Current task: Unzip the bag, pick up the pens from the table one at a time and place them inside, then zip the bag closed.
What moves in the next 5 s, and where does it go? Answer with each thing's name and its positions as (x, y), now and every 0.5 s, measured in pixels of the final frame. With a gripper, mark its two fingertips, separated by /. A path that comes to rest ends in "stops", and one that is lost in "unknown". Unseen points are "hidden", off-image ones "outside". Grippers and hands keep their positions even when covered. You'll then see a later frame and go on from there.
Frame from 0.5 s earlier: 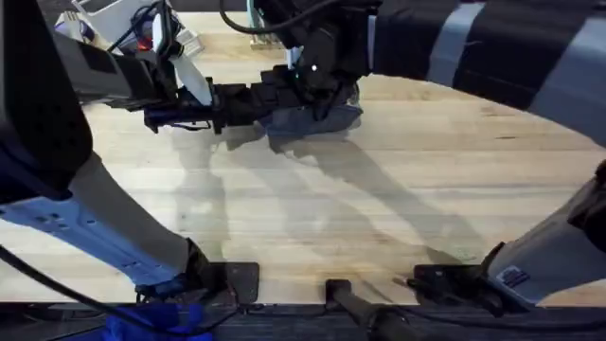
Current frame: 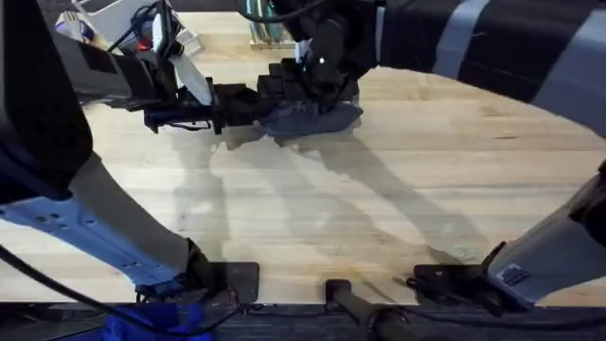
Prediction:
robot's right gripper: (279, 101)/(320, 99) (280, 105)/(320, 103) (288, 105)/(313, 104) (295, 105)/(306, 104) (300, 108)/(300, 108) (302, 100)/(302, 100) (306, 101)/(306, 101) (324, 102)/(324, 102) (333, 99)/(333, 99) (345, 99)/(345, 99) (355, 97)/(355, 97)

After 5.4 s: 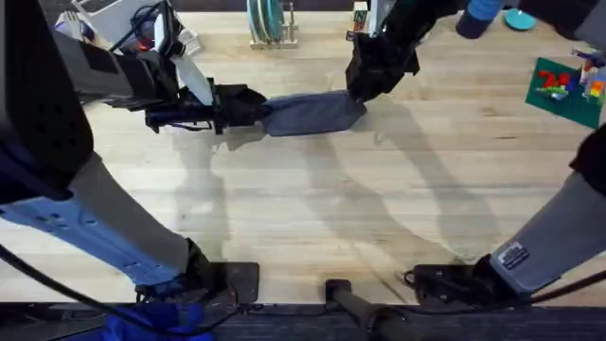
robot's left gripper: (270, 105)/(270, 105) (271, 105)/(271, 105) (273, 105)/(273, 105) (274, 106)/(274, 106) (273, 106)/(273, 106) (273, 106)/(273, 106) (273, 106)/(273, 106) (273, 107)/(273, 107) (262, 97)/(273, 121) (255, 101)/(270, 113) (225, 75)/(251, 86)
robot's right gripper: (360, 97)/(360, 97) (369, 97)/(369, 97) (378, 101)/(378, 101) (386, 112)/(386, 112) (414, 123)/(414, 123) (413, 123)/(413, 124) (407, 119)/(422, 125) (415, 87)/(455, 105) (438, 62)/(482, 82) (441, 65)/(487, 82) (441, 65)/(488, 82)

